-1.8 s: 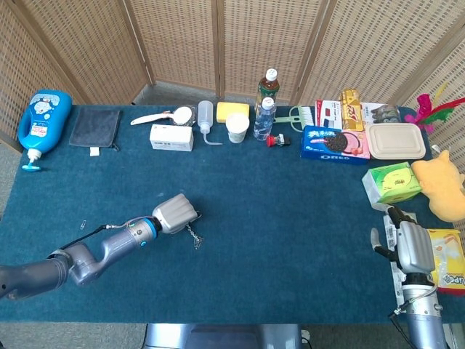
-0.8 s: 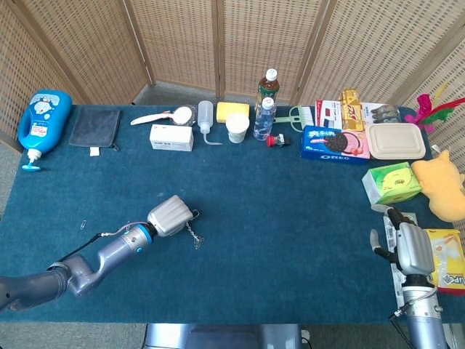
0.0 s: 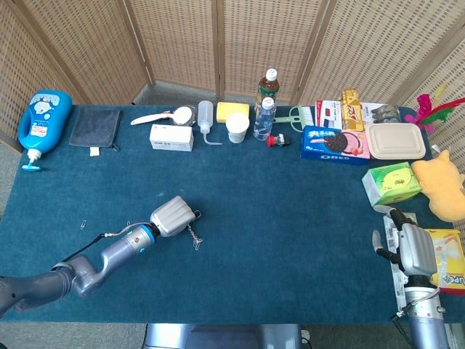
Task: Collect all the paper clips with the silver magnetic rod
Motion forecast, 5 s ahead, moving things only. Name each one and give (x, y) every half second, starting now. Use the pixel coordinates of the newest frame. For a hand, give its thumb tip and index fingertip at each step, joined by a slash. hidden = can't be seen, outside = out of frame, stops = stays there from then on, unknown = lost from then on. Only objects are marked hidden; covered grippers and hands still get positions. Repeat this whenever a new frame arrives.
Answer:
silver magnetic rod: (192, 233) (192, 232) (190, 231) (189, 222) (172, 212) (150, 228) (154, 227) (157, 226) (155, 221) (150, 214) (125, 216)
paper clip: (197, 246) (196, 245) (196, 245) (196, 235) (177, 225) (154, 239) (158, 239) (160, 236) (158, 231) (155, 225) (131, 227)
paper clip: (199, 241) (199, 241) (198, 241) (197, 230) (182, 222) (159, 237) (162, 236) (164, 234) (162, 229) (158, 222) (134, 224)
paper clip: hidden hidden hidden (167, 228) (167, 228) (167, 228) (167, 228) (168, 228) (165, 226) (161, 222) (137, 225)
left robot hand: (191, 222)/(187, 225) (191, 222)/(187, 225) (189, 221)/(185, 224) (187, 211)/(183, 214) (171, 201)/(167, 204) (147, 218)/(144, 221) (151, 217)/(147, 220) (154, 215)/(151, 218) (152, 211)/(149, 214) (147, 204)/(143, 207) (120, 207)/(115, 210)
right robot hand: (376, 230)/(374, 207) (376, 230)/(374, 207) (377, 231)/(375, 208) (376, 231)/(373, 208) (368, 230)/(366, 207) (365, 231)/(362, 208) (369, 231)/(366, 209) (372, 232)/(370, 209) (370, 231)/(368, 208) (366, 230)/(363, 207) (356, 229)/(352, 206)

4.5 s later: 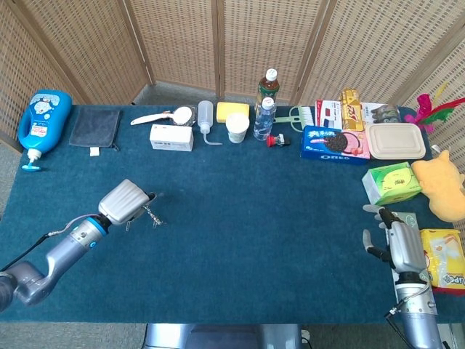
silver magnetic rod: (150, 214) (125, 216) (100, 221) (101, 221) (114, 219) (117, 223) (117, 220) (109, 215) (91, 214) (69, 218) (65, 221)
paper clip: (155, 225) (131, 227) (105, 232) (106, 231) (118, 228) (121, 232) (122, 231) (114, 226) (97, 225) (76, 228) (72, 230)
paper clip: (158, 222) (134, 224) (109, 228) (110, 228) (122, 226) (125, 229) (125, 227) (118, 222) (100, 222) (78, 225) (75, 226)
paper clip: (161, 222) (137, 225) (111, 229) (110, 228) (123, 226) (125, 230) (126, 229) (120, 223) (102, 222) (81, 226) (78, 227)
paper clip: (128, 226) (128, 226) (128, 226) (128, 226) (128, 226) (128, 226) (129, 225) (124, 219) (108, 218) (86, 221) (81, 225)
left robot hand: (147, 204)/(143, 207) (120, 207)/(115, 210) (93, 212)/(89, 215) (95, 212)/(91, 215) (108, 210)/(103, 213) (111, 213)/(107, 216) (114, 211)/(109, 214) (105, 207)/(100, 210) (85, 207)/(81, 210) (63, 211)/(59, 214) (60, 213)/(55, 216)
right robot hand: (366, 230)/(363, 207) (356, 229)/(352, 206) (347, 228)/(343, 206) (352, 229)/(347, 207) (359, 230)/(355, 208) (361, 230)/(358, 209) (361, 230)/(358, 208) (361, 229)/(357, 207) (358, 228)/(354, 207) stops

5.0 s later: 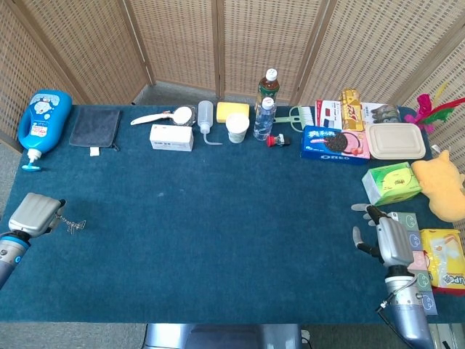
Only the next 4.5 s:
silver magnetic rod: (65, 221) (70, 222) (74, 216) (78, 199) (87, 183) (103, 181) (115, 185) stops
paper clip: (72, 230) (76, 230) (79, 225) (85, 209) (95, 194) (107, 191) (113, 196) stops
paper clip: (75, 226) (80, 227) (83, 221) (88, 205) (97, 190) (110, 189) (118, 195) stops
paper clip: (78, 227) (81, 228) (85, 222) (90, 206) (99, 190) (113, 191) (124, 200) stops
paper clip: (81, 225) (84, 225) (86, 219) (92, 204) (100, 189) (114, 188) (123, 193) stops
paper clip: (84, 225) (85, 222) (88, 217) (93, 203) (100, 190) (112, 189) (120, 195) stops
left robot hand: (60, 213)/(55, 216) (65, 214)/(61, 217) (68, 208)/(63, 211) (72, 191)/(67, 194) (81, 176)/(76, 179) (94, 175)/(92, 167) (98, 180)/(99, 156) (78, 198)/(76, 168) (47, 239)/(42, 208) (38, 265)/(31, 233)
right robot hand: (355, 227)/(352, 207) (359, 227)/(355, 207) (360, 226)/(357, 207) (360, 226)/(356, 208) (361, 227)/(357, 208) (363, 227)/(360, 208) (365, 225)/(363, 203) (364, 223)/(364, 194) (364, 230)/(363, 197) (363, 239)/(361, 206)

